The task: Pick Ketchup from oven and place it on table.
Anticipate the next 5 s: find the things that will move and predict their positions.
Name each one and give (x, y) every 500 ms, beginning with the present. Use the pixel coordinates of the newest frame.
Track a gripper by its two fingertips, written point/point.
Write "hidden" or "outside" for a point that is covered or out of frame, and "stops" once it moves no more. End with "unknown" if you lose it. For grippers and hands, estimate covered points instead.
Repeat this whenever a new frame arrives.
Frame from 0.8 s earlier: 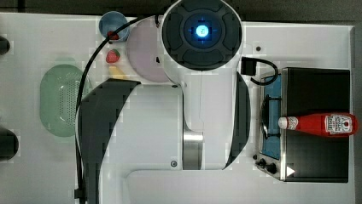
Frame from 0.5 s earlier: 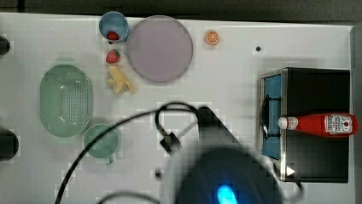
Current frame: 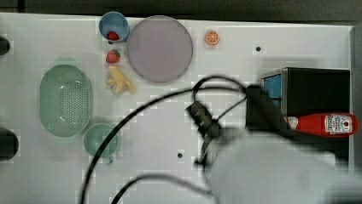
red ketchup bottle: (320, 124) hidden (320, 124) (321, 126) (321, 127) (327, 106) hidden hidden hidden hidden (191, 117)
gripper: (227, 158)/(199, 119) (291, 140)/(282, 106) (345, 140)/(344, 105) (324, 140)/(324, 111) (331, 135)/(333, 107) (319, 128)/(320, 108) (295, 95)/(290, 71) (194, 82)/(180, 63) (183, 109)/(170, 94) (203, 119)/(193, 105) (202, 124)/(188, 106)

